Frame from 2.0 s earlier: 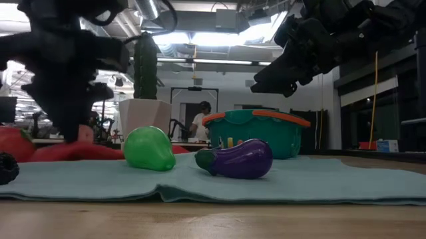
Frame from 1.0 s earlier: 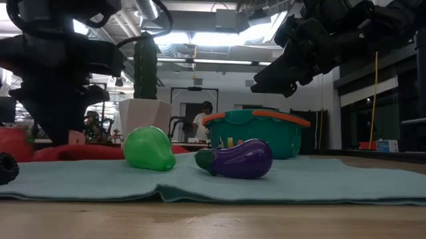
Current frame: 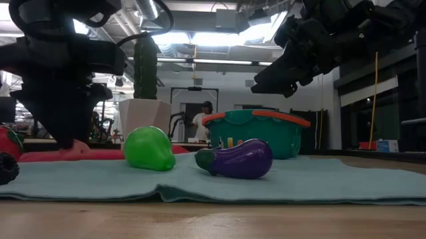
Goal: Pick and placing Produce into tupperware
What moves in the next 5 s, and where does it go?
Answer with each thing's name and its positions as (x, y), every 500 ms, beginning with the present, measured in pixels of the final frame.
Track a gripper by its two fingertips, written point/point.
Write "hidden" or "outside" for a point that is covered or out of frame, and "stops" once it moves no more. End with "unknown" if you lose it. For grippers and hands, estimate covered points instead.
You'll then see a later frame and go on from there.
small pink toy produce: (75, 149) (75, 150) (76, 152) (76, 152) (81, 127) (94, 91) (109, 63) (125, 56) (152, 65) (194, 73) (228, 83)
robot's left gripper: (83, 146)/(69, 147) (82, 146)/(73, 146) (81, 154)/(71, 155) (75, 156)/(74, 156) (73, 140)/(72, 140) (92, 90)/(92, 90) (110, 59)/(110, 59) (121, 51)/(121, 51) (149, 53)/(149, 53) (192, 72)/(192, 72) (231, 84)/(231, 84)
robot's right gripper: (255, 80)/(251, 90) (255, 81)/(251, 90) (255, 81)/(252, 91) (255, 81)/(252, 91) (255, 81)/(252, 91) (256, 83)/(252, 92) (256, 83)/(252, 91) (253, 77)/(250, 86) (248, 72)/(246, 80) (279, 73)/(279, 80) (283, 68)/(283, 74)

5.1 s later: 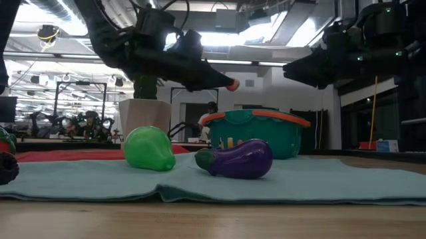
small pink toy produce: (232, 85) (234, 94) (238, 90) (246, 100) (249, 108) hidden hidden hidden hidden hidden hidden
robot's left gripper: (232, 83)/(232, 83) (235, 92)/(235, 92) (238, 88)/(238, 88) (248, 99)/(248, 99) (249, 105)/(250, 106) (249, 104)/(252, 104) (255, 86)/(258, 86) (242, 80)/(241, 77) (193, 50)/(191, 48) (150, 54)/(147, 53) (144, 62)/(143, 62)
robot's right gripper: (282, 69)/(283, 75) (282, 71)/(283, 77) (283, 73)/(283, 79) (282, 72)/(283, 78) (283, 74)/(283, 80) (283, 75)/(283, 81) (283, 76)/(284, 83) (283, 73)/(283, 82) (273, 46)/(269, 57) (272, 48)/(266, 63) (260, 85)/(255, 93)

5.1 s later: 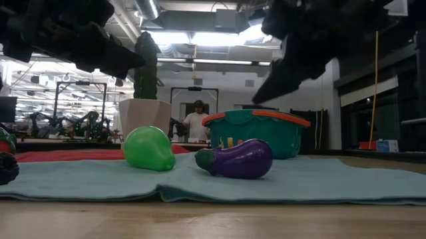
small red toy fruit: hidden hidden hidden hidden hidden hidden (244, 127) (242, 93) (252, 77) (272, 71) (279, 68)
robot's left gripper: (144, 62)/(143, 62) (142, 70)/(140, 69) (143, 71)/(139, 69) (142, 74)/(137, 72) (139, 79)/(136, 77) (138, 78)/(138, 78) (139, 78)/(137, 78) (141, 77)/(137, 76) (148, 81)/(145, 79) (151, 80)/(149, 78) (156, 80)/(156, 80)
robot's right gripper: (259, 96)/(254, 103) (263, 147)/(258, 146) (256, 140)/(252, 141) (249, 154)/(246, 152) (248, 164)/(245, 161) (249, 164)/(247, 162) (245, 155)/(244, 154) (236, 94)/(236, 98) (249, 78)/(249, 81) (265, 71)/(264, 75) (279, 60)/(277, 66)

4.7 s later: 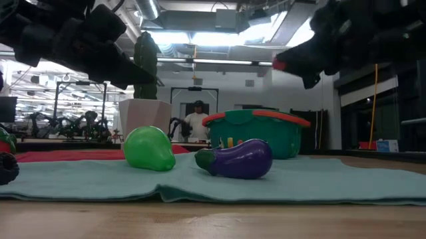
small red toy fruit: (280, 64) (278, 70) (277, 77) (266, 82) (264, 82) (256, 105) hidden hidden (249, 141) stops
robot's left gripper: (153, 81)/(152, 79) (157, 81)/(157, 81) (158, 82)/(158, 82) (160, 85)/(159, 83) (160, 86)/(159, 84) (159, 85)/(159, 85) (159, 86)/(159, 85) (158, 90)/(157, 90) stops
robot's right gripper: (275, 60)/(273, 66) (275, 66)/(274, 71) (272, 74)/(273, 78) (261, 81)/(263, 83) (259, 81)/(261, 83) (253, 104)/(255, 105) (248, 124)/(250, 125) (248, 125)/(251, 125) (248, 120)/(251, 121) (258, 88)/(260, 91) (273, 65)/(270, 72)

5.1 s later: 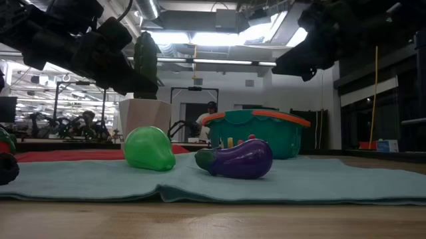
robot's left gripper: (157, 90)/(156, 89) (158, 89)/(152, 83) (148, 104)/(144, 98) (104, 55)/(89, 39) (55, 22)/outside outside outside outside outside outside outside
robot's right gripper: (275, 64)/(271, 71) (277, 52)/(272, 60) (277, 52)/(272, 60) (286, 43)/(278, 54) (305, 27)/(291, 42) (326, 13)/(306, 31) (327, 39)/(308, 57) (319, 13)/(299, 32) (318, 8)/(298, 28) stops

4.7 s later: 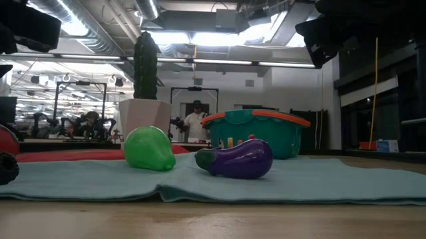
red toy tomato: (0, 145) (0, 145) (1, 144) (3, 142) (5, 140) (13, 118) (62, 55) (104, 13) (178, 13) (214, 32) (227, 59)
robot's left gripper: outside outside outside outside outside outside (74, 68)/(76, 59) (109, 30)/(105, 13) (184, 31)/(182, 9) (224, 51)/(221, 33) (233, 70)/(235, 61)
robot's right gripper: (318, 8)/(298, 28) (318, 8)/(298, 28) (318, 8)/(298, 28) (318, 8)/(298, 29) (318, 9)/(298, 29) (320, 15)/(300, 34) outside/(299, 11) outside outside outside outside/(318, 12)

